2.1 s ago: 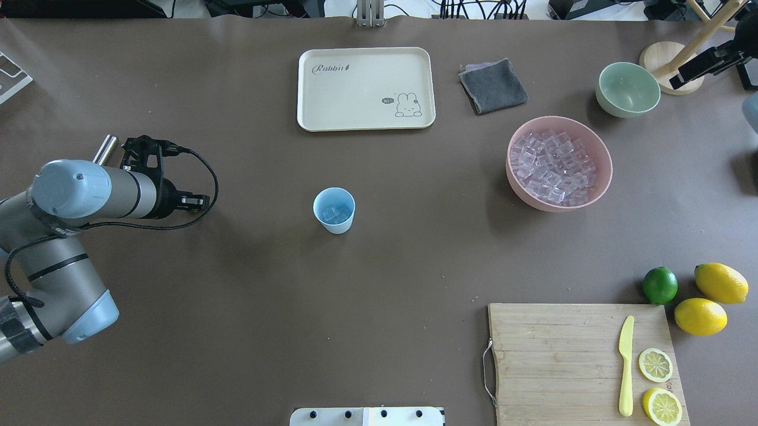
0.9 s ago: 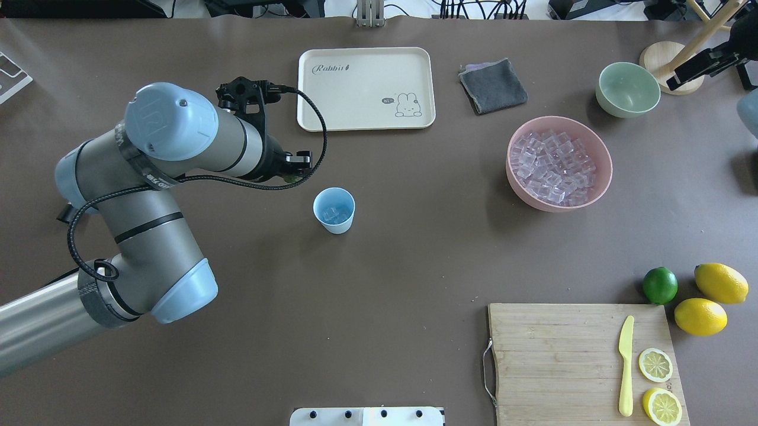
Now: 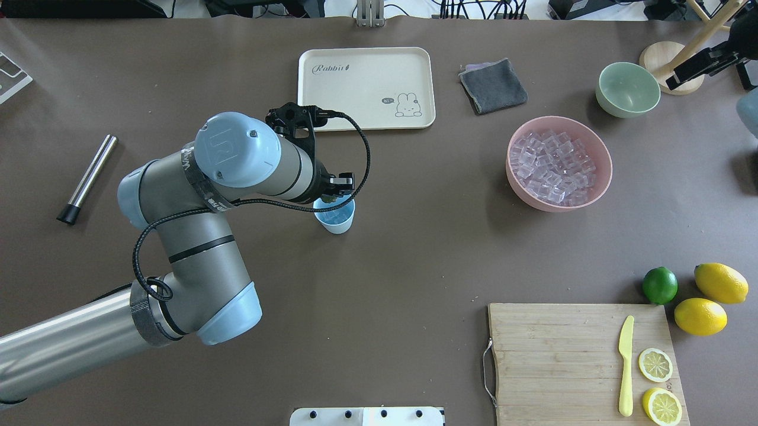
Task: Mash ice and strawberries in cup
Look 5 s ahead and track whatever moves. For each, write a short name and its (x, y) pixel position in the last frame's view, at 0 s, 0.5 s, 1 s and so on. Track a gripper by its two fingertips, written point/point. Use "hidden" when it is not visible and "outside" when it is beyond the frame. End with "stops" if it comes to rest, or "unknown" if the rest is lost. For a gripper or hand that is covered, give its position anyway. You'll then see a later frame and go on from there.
robot's left gripper: (322, 193)/(339, 192) (304, 189)/(347, 188) (247, 163)/(293, 163) (134, 125)/(179, 131) (52, 89)/(96, 99) (60, 100)/(100, 110) (82, 130)/(120, 142) (84, 147)/(120, 160) (84, 153)/(120, 166) (83, 161)/(114, 172) (90, 166)/(105, 172)
robot's right gripper: (670, 85)/(707, 71) (671, 86)/(709, 73) (672, 89)/(709, 76) (673, 88)/(709, 76) (672, 87)/(709, 73) (667, 77)/(703, 62) (656, 79)/(693, 61) (656, 79)/(694, 61) (654, 83)/(693, 65) (648, 88)/(686, 70) (648, 90)/(686, 72)

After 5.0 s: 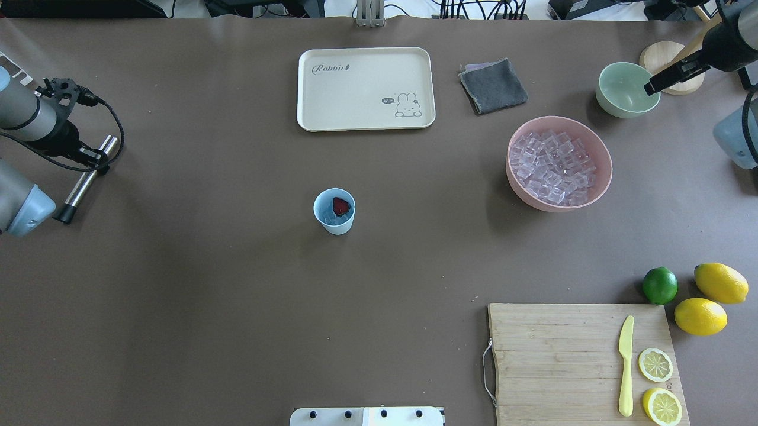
steel muddler with black tip: (86, 179) (83, 165) (128, 109) (202, 79) (269, 94) (290, 98) (308, 116) (323, 144) (328, 160) (327, 167) (333, 156)
robot's left gripper: (90, 166)/(105, 172) (89, 157)/(100, 161) (126, 92)/(138, 93) (201, 54)/(215, 53) (261, 76)/(276, 74) (284, 76)/(299, 74) (296, 97)/(311, 97) (319, 134)/(334, 134) (318, 142)/(333, 143) (319, 150)/(334, 151) (323, 143)/(338, 144)
robot's right gripper: (648, 90)/(686, 72) (651, 94)/(690, 77) (648, 93)/(687, 75) (637, 93)/(674, 75) (647, 104)/(684, 89) (713, 100)/(752, 91) outside outside outside outside outside

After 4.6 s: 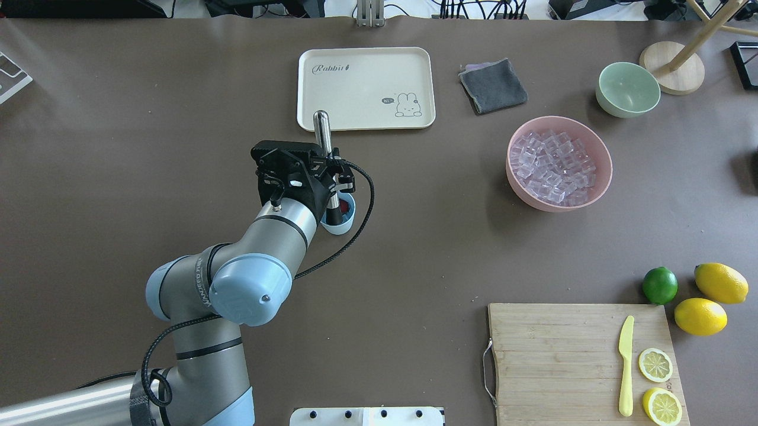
steel muddler with black tip: (327, 168) (334, 154) (336, 153) (337, 154) (327, 137) (308, 104) (238, 116) (158, 135) (96, 169) (72, 197) (79, 204)
robot's left gripper: (319, 151)/(334, 152) (325, 137)/(340, 138) (325, 116)/(340, 118) (332, 132)/(346, 134) (328, 138)/(342, 140) (308, 91)/(323, 93) (211, 60)/(224, 60) (142, 108)/(155, 109) (92, 159)/(104, 160) (67, 184)/(79, 186) (67, 179)/(87, 183)

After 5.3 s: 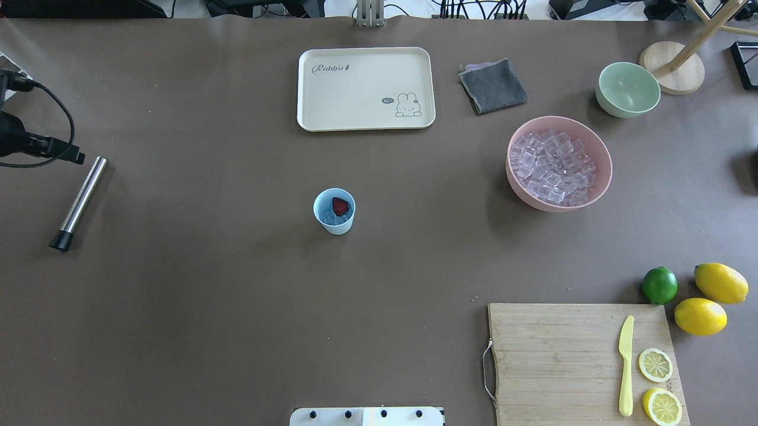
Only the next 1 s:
robot's left gripper: (39, 155)/(76, 161) outside outside

